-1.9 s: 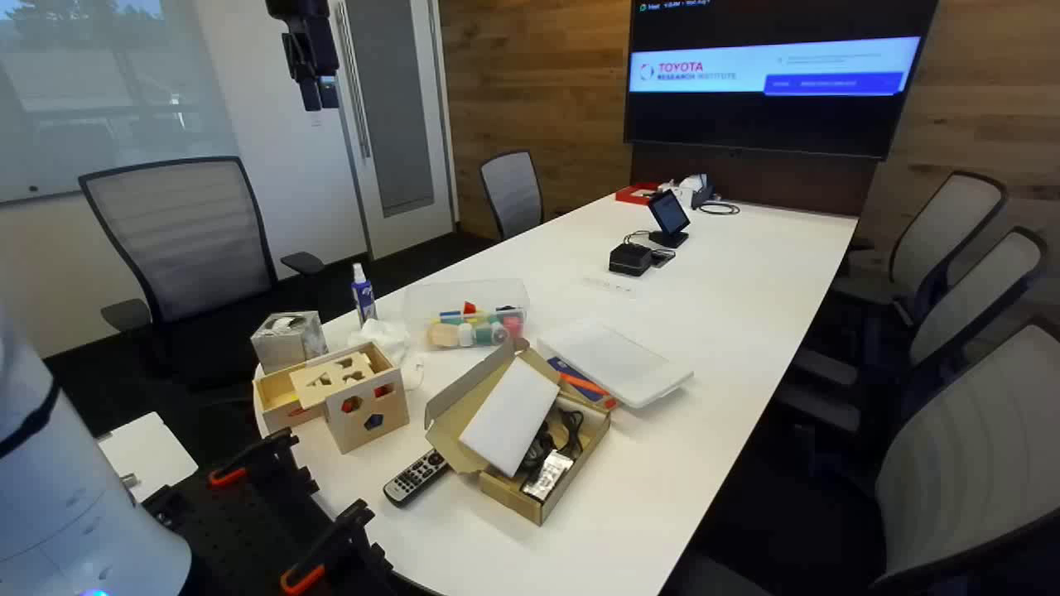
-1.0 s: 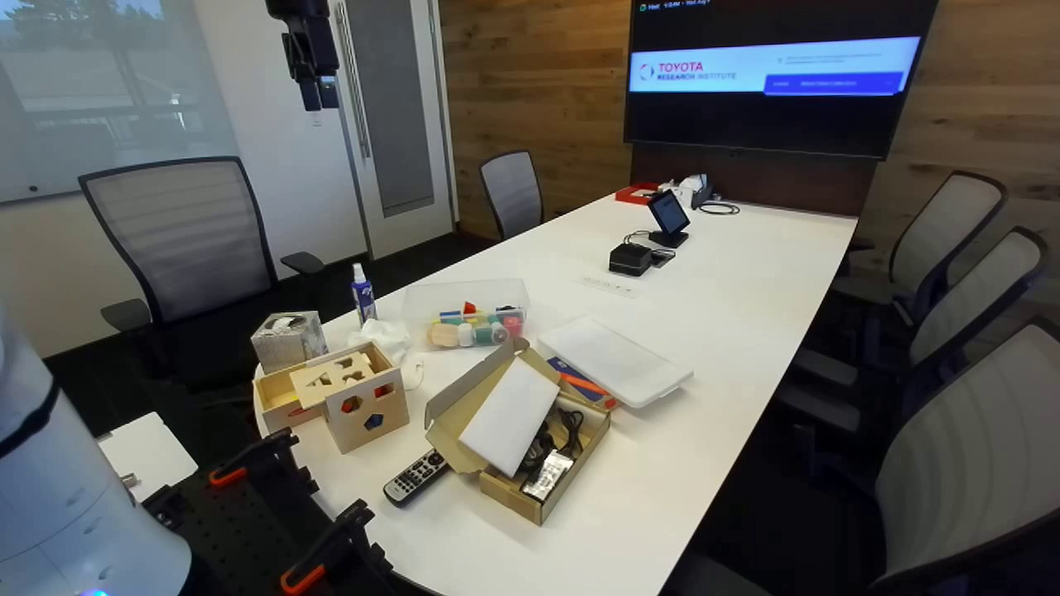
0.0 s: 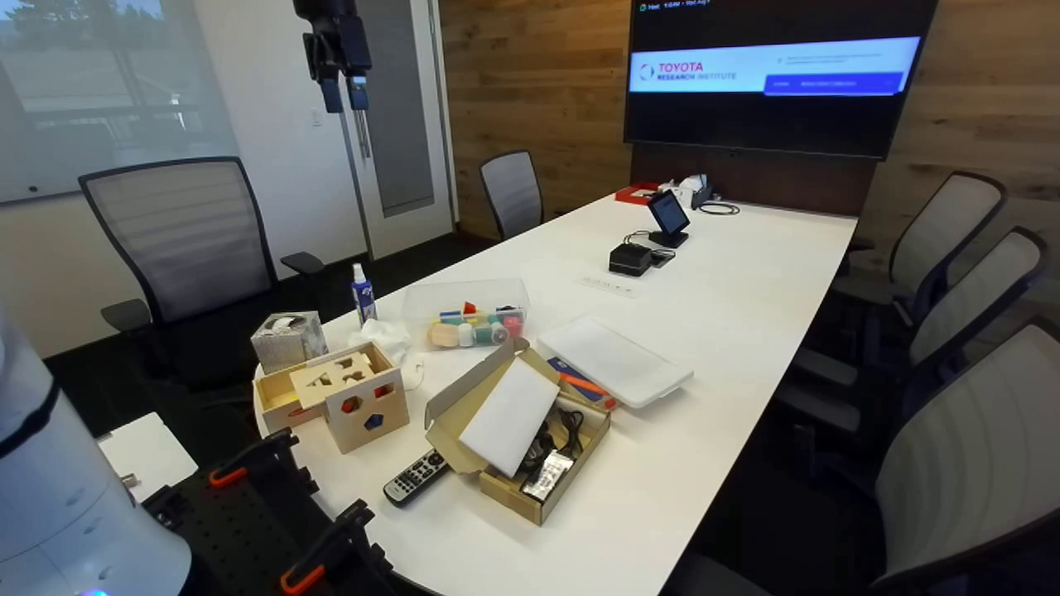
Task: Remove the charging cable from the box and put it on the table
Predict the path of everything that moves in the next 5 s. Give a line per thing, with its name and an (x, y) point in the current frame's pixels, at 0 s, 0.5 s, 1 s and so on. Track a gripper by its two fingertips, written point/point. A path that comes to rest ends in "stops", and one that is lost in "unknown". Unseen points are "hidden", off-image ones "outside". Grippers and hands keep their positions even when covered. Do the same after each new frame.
gripper: (361, 110)/(336, 112) (423, 156)/(381, 153) (475, 255)/(427, 247) (519, 344)/(471, 331) (534, 395)/(488, 377) (559, 431)/(517, 410) (580, 445)/(538, 424) (574, 454)/(534, 432) (574, 455)/(534, 433) (576, 460)/(536, 436) (576, 479)/(541, 455)

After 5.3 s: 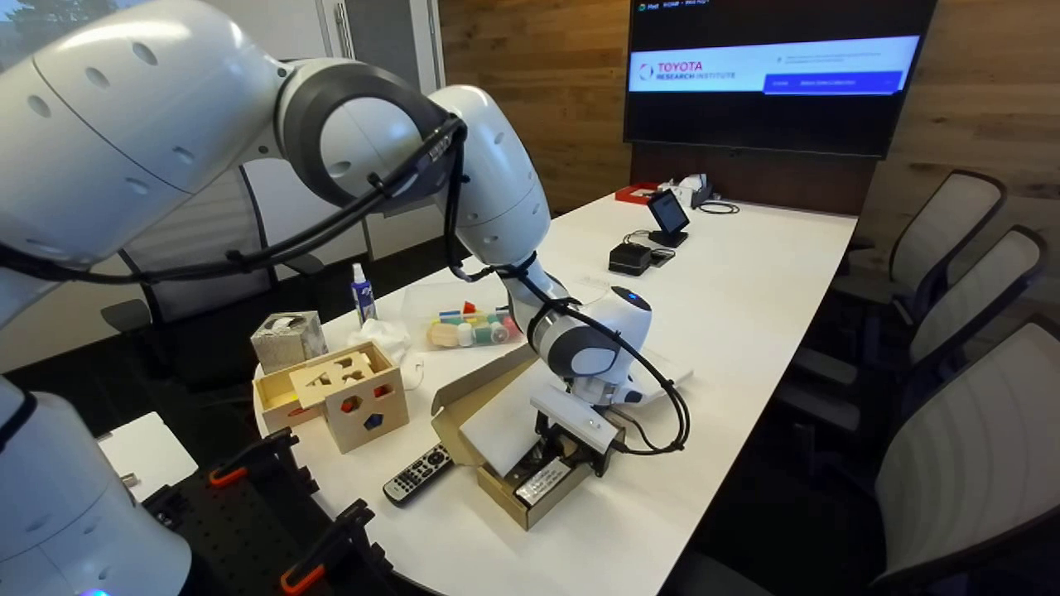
black charging cable with adapter: (548, 465) (547, 466) (550, 457) (554, 413) (558, 368) (562, 327) (570, 300) (593, 297) (594, 371) (573, 418) (576, 451)
brown cardboard box: (523, 435) (507, 440) (510, 435) (508, 428) (505, 421) stops
white foam sheet: (515, 419) (500, 422) (502, 419) (503, 405) (504, 392) (505, 386) (505, 409) stops
gripper: (570, 474)/(546, 458) (557, 462)/(553, 459) (554, 442)/(554, 442) (555, 399)/(555, 399) (549, 335)/(549, 335) (566, 255)/(566, 255) (580, 187)/(580, 187) (601, 193)/(601, 193) (597, 258)/(597, 258) (569, 340)/(569, 340) (555, 398)/(555, 398)

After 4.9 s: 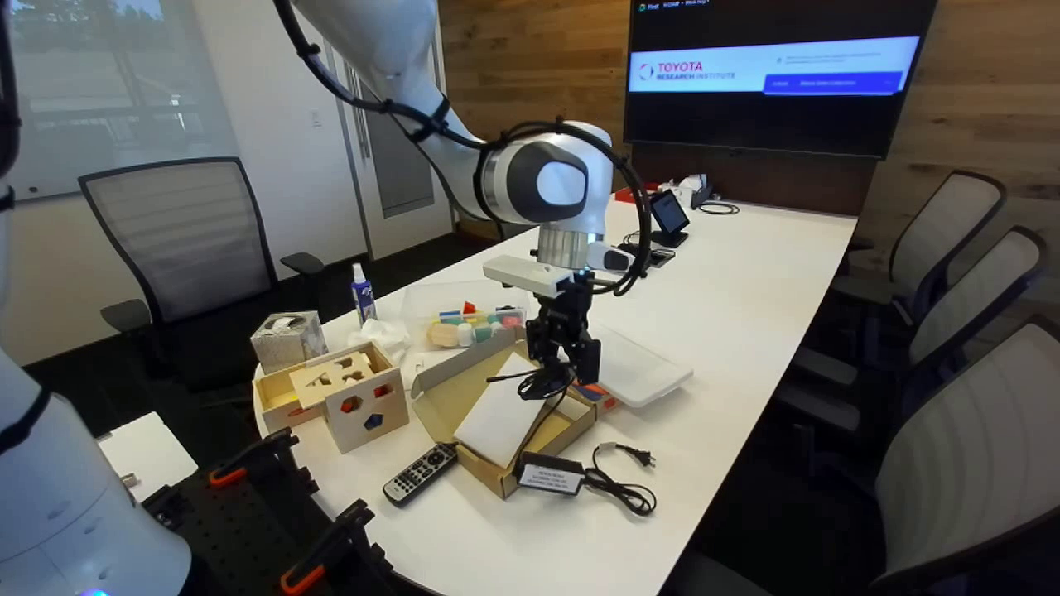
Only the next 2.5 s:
black charging cable with adapter: (575, 449) (582, 467) (584, 476) (589, 489) stops
gripper: (555, 391)/(555, 391) (555, 431)/(555, 431) (550, 456)/(550, 456) (563, 496)/(563, 496) (569, 500)/(563, 494) (590, 495)/(564, 465)

